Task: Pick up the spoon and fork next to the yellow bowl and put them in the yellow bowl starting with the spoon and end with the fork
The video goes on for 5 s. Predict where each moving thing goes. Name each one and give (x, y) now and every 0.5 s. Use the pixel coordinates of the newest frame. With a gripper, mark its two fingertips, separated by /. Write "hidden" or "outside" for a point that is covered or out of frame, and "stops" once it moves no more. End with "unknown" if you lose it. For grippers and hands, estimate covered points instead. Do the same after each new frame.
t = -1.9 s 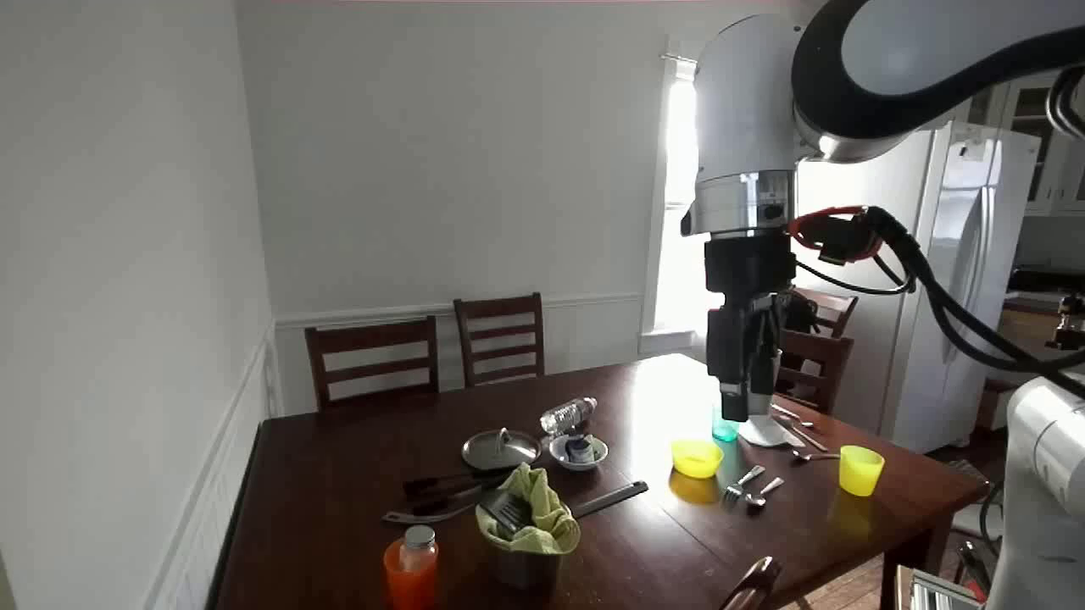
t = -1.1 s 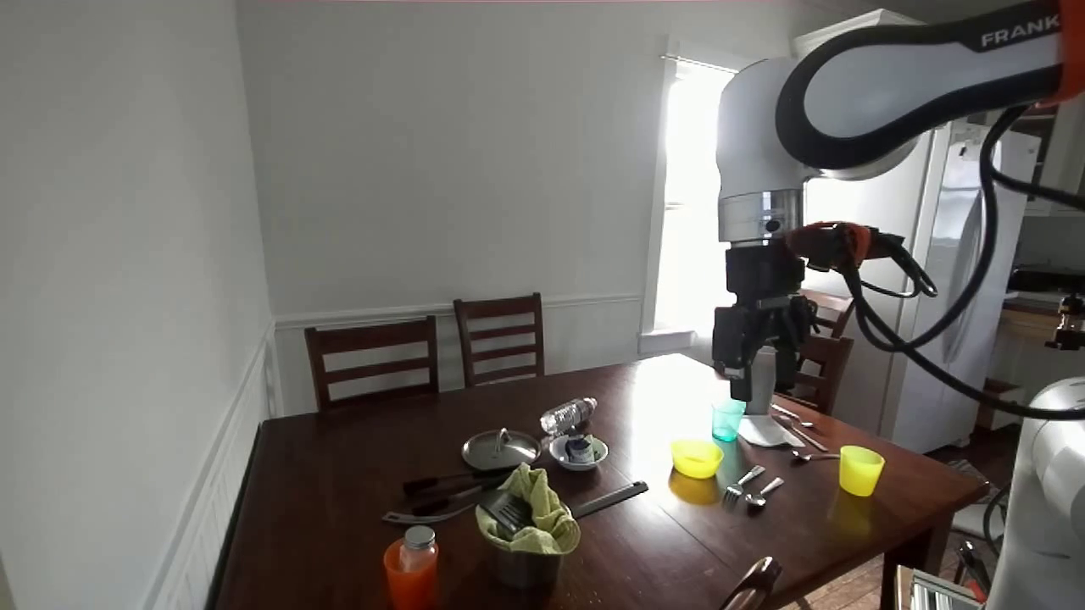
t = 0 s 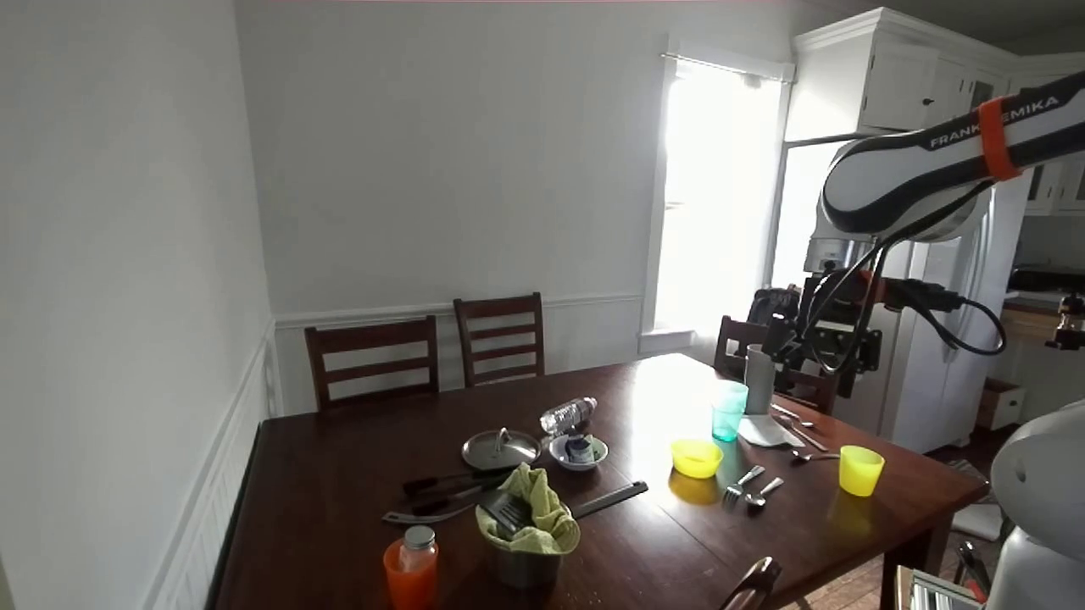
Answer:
gripper: (841, 395)/(782, 388) (844, 410)/(783, 398) (835, 439)/(779, 422) (830, 461)/(777, 448) (830, 464)/(778, 452) (827, 473)/(778, 462) (814, 488)/(768, 476) (799, 497)/(755, 482) (789, 500)/(762, 492) (775, 496)/(771, 494) (770, 482)/(766, 481)

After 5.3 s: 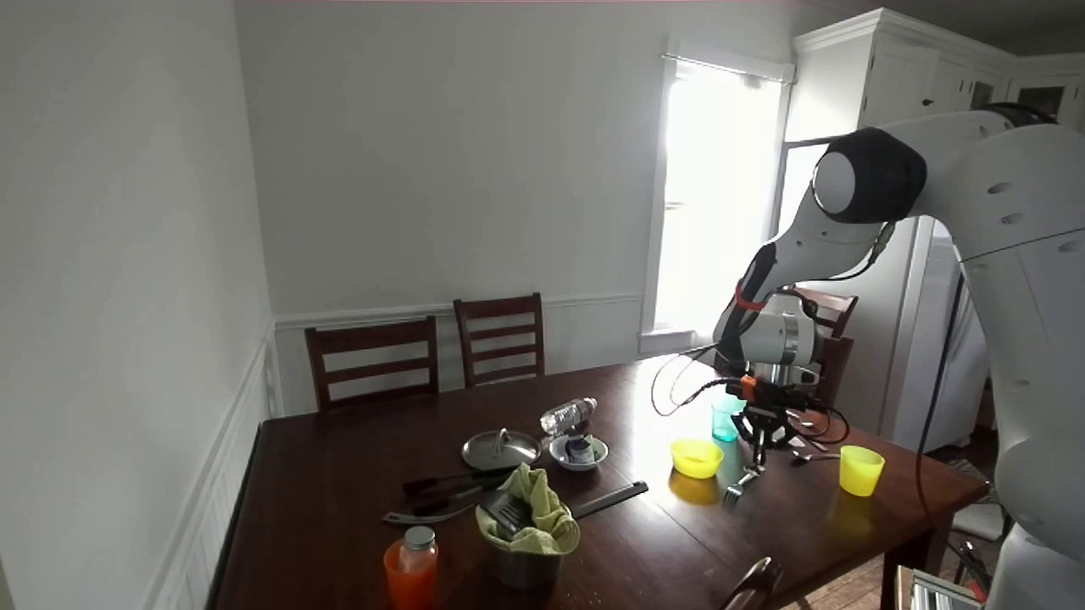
metal spoon: (758, 461) (731, 445) (716, 447) (706, 455) stops
gripper: (762, 463)/(758, 462) (736, 447)/(732, 446) (720, 449)/(716, 448) (711, 456)/(707, 455) (708, 454)/(704, 453) (708, 454)/(703, 453) (718, 458)/(696, 452) (727, 450)/(689, 439) (754, 455)/(713, 442) (785, 463)/(743, 449) (792, 470)/(750, 455)

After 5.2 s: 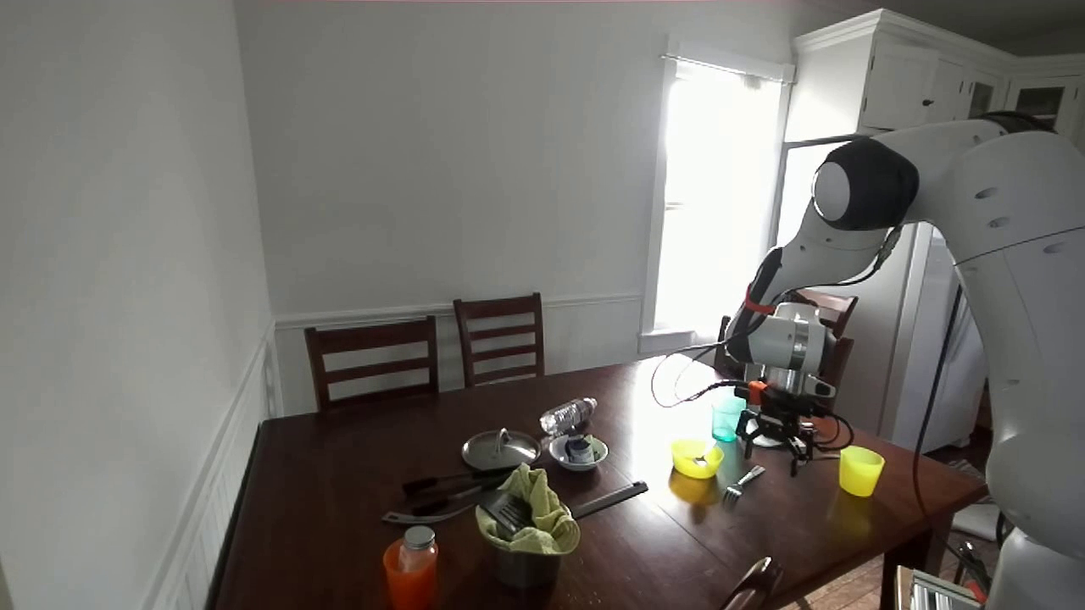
metal fork: (743, 483) (743, 483) (743, 483) (743, 483) (748, 485) (748, 483) (751, 467) (748, 450) (746, 448) (735, 435) (717, 430)
gripper: (793, 475)/(751, 459) (794, 480)/(751, 465) (782, 482)/(741, 467) (768, 488)/(737, 477) (756, 487)/(746, 484) (754, 486)/(749, 484) (757, 469)/(753, 468) (753, 450)/(749, 449) (754, 453)/(750, 452) (740, 435)/(736, 434) (722, 433)/(718, 431)

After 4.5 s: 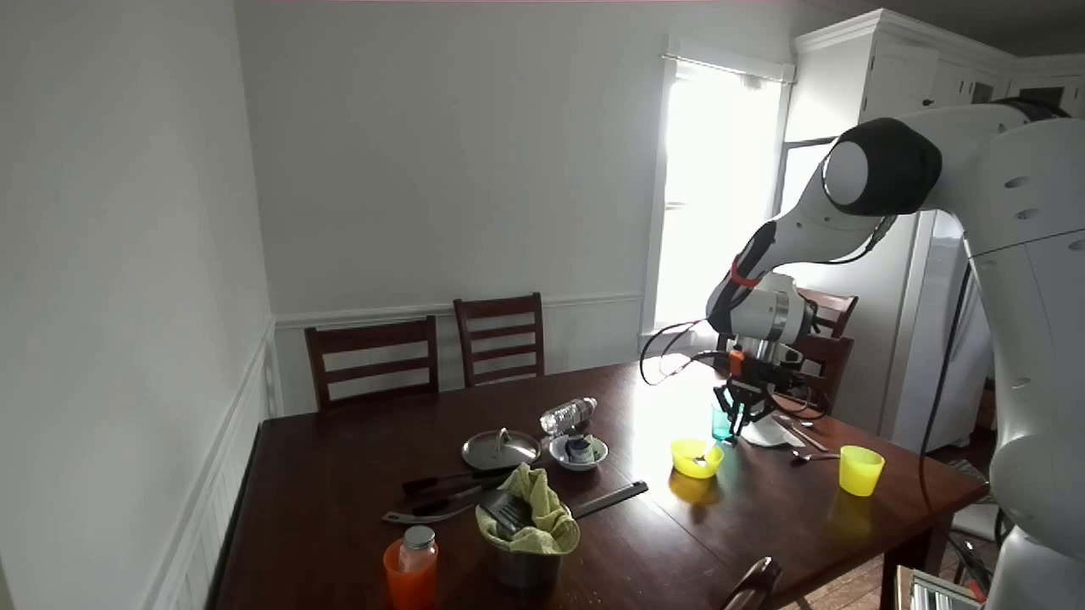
metal fork: (734, 434) (716, 431) (700, 437) (693, 439) (688, 442) stops
gripper: (738, 434)/(734, 433) (721, 433)/(717, 432) (705, 438)/(701, 436) (695, 439)/(692, 438) (691, 444)/(688, 442) (689, 445)/(685, 444) (688, 447)/(685, 445) (693, 449)/(681, 444) (703, 450)/(673, 436) (703, 442)/(668, 426) (711, 418)/(674, 407)

